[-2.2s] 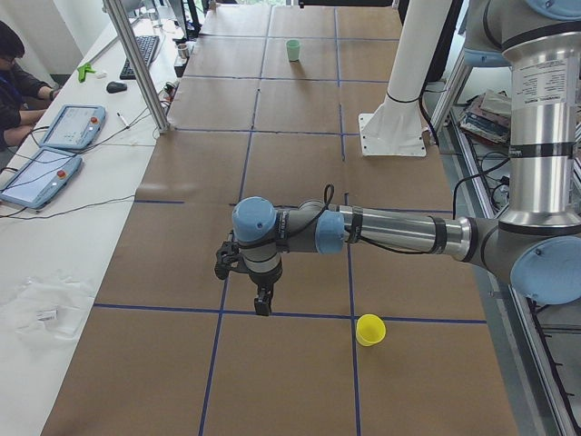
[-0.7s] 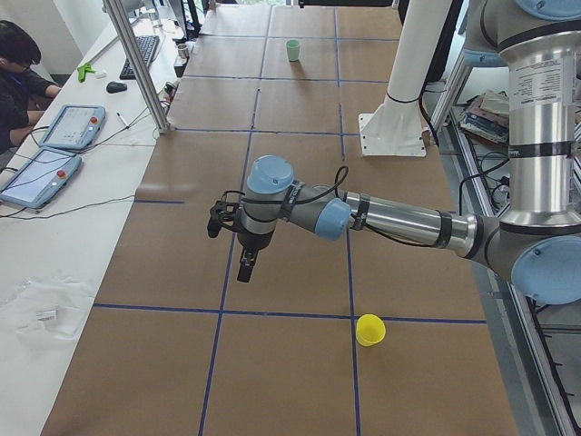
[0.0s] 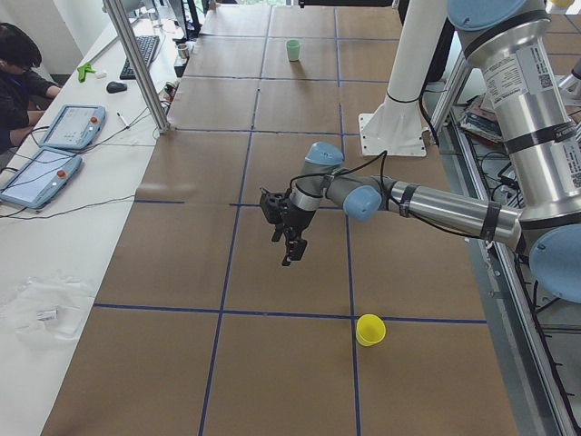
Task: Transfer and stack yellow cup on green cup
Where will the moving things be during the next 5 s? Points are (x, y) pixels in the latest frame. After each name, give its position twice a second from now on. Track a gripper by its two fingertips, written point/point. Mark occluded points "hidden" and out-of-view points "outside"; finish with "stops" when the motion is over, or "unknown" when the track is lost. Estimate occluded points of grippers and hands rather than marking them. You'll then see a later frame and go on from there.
yellow cup: (370, 330) (370, 330) (370, 330) (370, 330) (370, 330) (370, 330) (370, 330) (371, 331) (372, 335) (346, 333) (301, 329)
robot's left gripper: (283, 266)/(274, 243) (308, 276)/(287, 259) (336, 288)/(307, 278) (365, 290)/(335, 285) (384, 308)/(354, 304) (385, 321)/(356, 317) (385, 333)/(355, 328) (385, 345)/(355, 340) (381, 353)/(359, 350) (367, 362)/(344, 358) (322, 365)/(299, 358)

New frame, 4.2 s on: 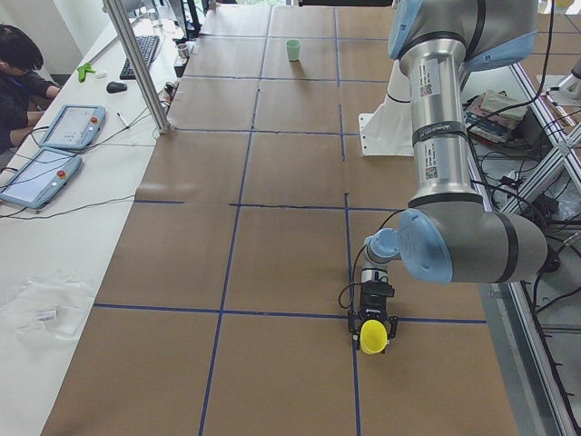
yellow cup: (373, 336) (328, 332) (284, 327) (243, 301) (212, 228) (180, 154) (176, 110) (188, 89) (205, 87) (222, 85) (225, 84)
robot's left gripper: (381, 357)/(358, 353) (349, 364)/(325, 359) (301, 362)/(279, 352) (242, 337)/(224, 322) (201, 278)/(195, 259) (167, 184)/(175, 170) (164, 122)/(173, 110) (183, 106)/(188, 95) (206, 100)/(208, 90) (218, 99)/(220, 90) (222, 100)/(224, 91)
robot's right gripper: (300, 10)/(299, 2) (300, 10)/(299, 2) (301, 10)/(300, 2) (301, 10)/(300, 2) (300, 10)/(299, 2) (298, 10)/(298, 2) (290, 11)/(288, 4) (279, 16)/(277, 9) (266, 22)/(266, 15) (257, 27)/(259, 21) (237, 40)/(241, 32)

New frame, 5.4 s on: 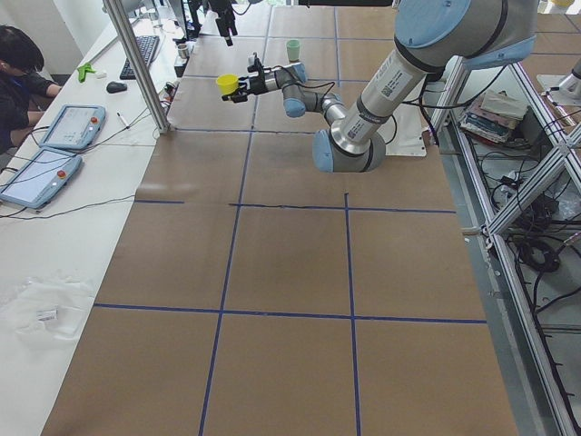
yellow cup: (227, 84) (228, 85) (229, 85) (229, 86) (230, 86) (230, 86) (230, 86) (228, 86) (221, 75) (211, 57) (200, 39)
robot's right gripper: (231, 54)/(235, 44) (229, 69)/(233, 58) (226, 78)/(229, 66) (228, 86)/(230, 75) (230, 87)/(231, 79) (229, 87)/(231, 79) (230, 86)/(230, 81) (230, 83)/(230, 82) (224, 74)/(224, 73) (206, 41)/(207, 41) (205, 32)/(205, 32)

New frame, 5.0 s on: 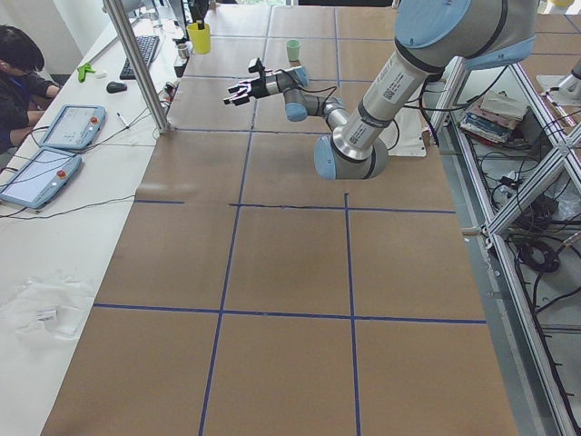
yellow cup: (200, 38) (223, 31) (246, 23) (271, 21) (286, 23) (292, 27) (292, 30) (292, 32) (291, 35) (291, 38) (293, 44)
robot's left gripper: (218, 102)/(222, 92) (192, 118)/(199, 106) (183, 136)/(191, 123) (191, 158)/(202, 143) (209, 189)/(220, 167) (220, 200)/(229, 177) stops
robot's right gripper: (205, 32)/(205, 32) (218, 30)/(218, 30) (243, 22)/(243, 22) (269, 17)/(269, 16) (286, 20)/(286, 20) (290, 24)/(290, 24) (291, 27)/(290, 27) (291, 30)/(290, 29) (289, 32)/(289, 32) (290, 35)/(289, 33) (291, 32)/(289, 24)

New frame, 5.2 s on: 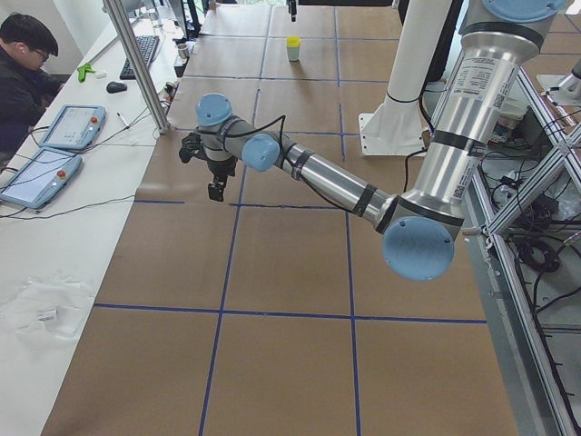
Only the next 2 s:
robot's left gripper: (220, 201)/(231, 178) (204, 234)/(221, 210) (231, 301)/(243, 270) (255, 324)/(264, 291) (262, 321)/(271, 289)
robot's right gripper: (293, 25)/(290, 17) (299, 8)/(298, 0) stops

